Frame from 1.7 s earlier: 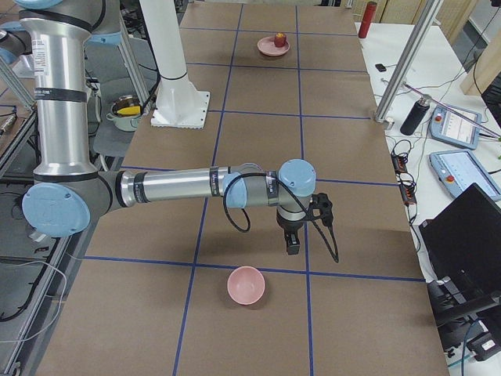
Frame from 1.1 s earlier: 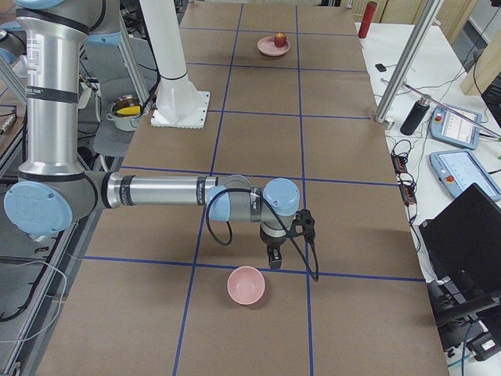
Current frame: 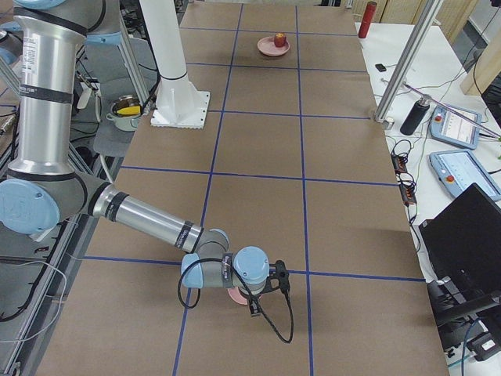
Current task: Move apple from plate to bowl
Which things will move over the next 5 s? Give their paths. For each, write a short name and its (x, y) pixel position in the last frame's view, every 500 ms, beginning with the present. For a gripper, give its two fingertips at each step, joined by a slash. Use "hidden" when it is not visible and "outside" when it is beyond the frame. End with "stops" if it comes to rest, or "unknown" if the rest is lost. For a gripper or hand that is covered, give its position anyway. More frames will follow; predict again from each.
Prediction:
pink bowl: (246, 285) (253, 277) (261, 268) (268, 260) (276, 207) (285, 154) (289, 111) (280, 107) (273, 105) stops
robot's right gripper: (249, 283)/(254, 308) (246, 291)/(249, 310) (247, 298)/(248, 304) (271, 278)/(271, 279) (301, 215)/(301, 216) (303, 148)/(303, 149) (282, 115)/(282, 116) (270, 107)/(270, 108) (268, 113)/(267, 113) (269, 112)/(267, 117) (285, 101)/(279, 115)

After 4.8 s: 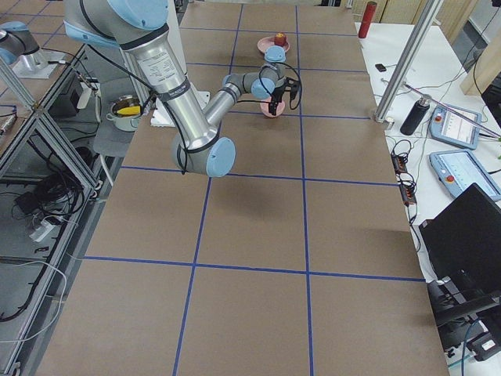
red and yellow apple: (279, 40) (279, 40) (279, 40) (279, 40) (279, 40) (280, 40) (280, 40) (280, 40) (285, 44) (288, 52) (281, 74)
robot's left gripper: outside outside outside/(287, 4) (288, 15)/(285, 21) (284, 28)/(280, 35) (282, 34)/(277, 41) (281, 36)/(276, 43) (280, 38)/(276, 44) (284, 37)/(280, 42) (287, 51)/(286, 57) (277, 75)/(277, 83)
robot's right gripper: (278, 103)/(274, 115) (300, 107)/(296, 122) (318, 145)/(318, 164) (307, 204)/(313, 227) (288, 236)/(295, 262) (286, 239)/(293, 266) (285, 240)/(292, 267) (285, 241)/(292, 267) stops

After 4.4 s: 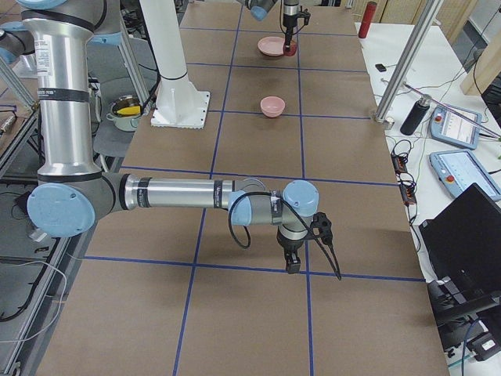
red and yellow apple: (290, 48) (283, 70) (277, 88) (275, 97) (272, 105) stops
robot's left gripper: (288, 47)/(286, 53) (278, 71)/(278, 78) (273, 90)/(274, 99) (270, 98)/(271, 107) (270, 101)/(271, 110) (271, 97)/(272, 108) (270, 70)/(268, 80) (284, 34)/(280, 42) (293, 2)/(287, 10) outside outside
robot's right gripper: (283, 242)/(289, 268) (282, 242)/(288, 269) (282, 242)/(288, 269) (282, 243)/(288, 269) (282, 243)/(288, 269) (282, 243)/(288, 269) (283, 243)/(288, 269) (282, 247)/(286, 275) stops

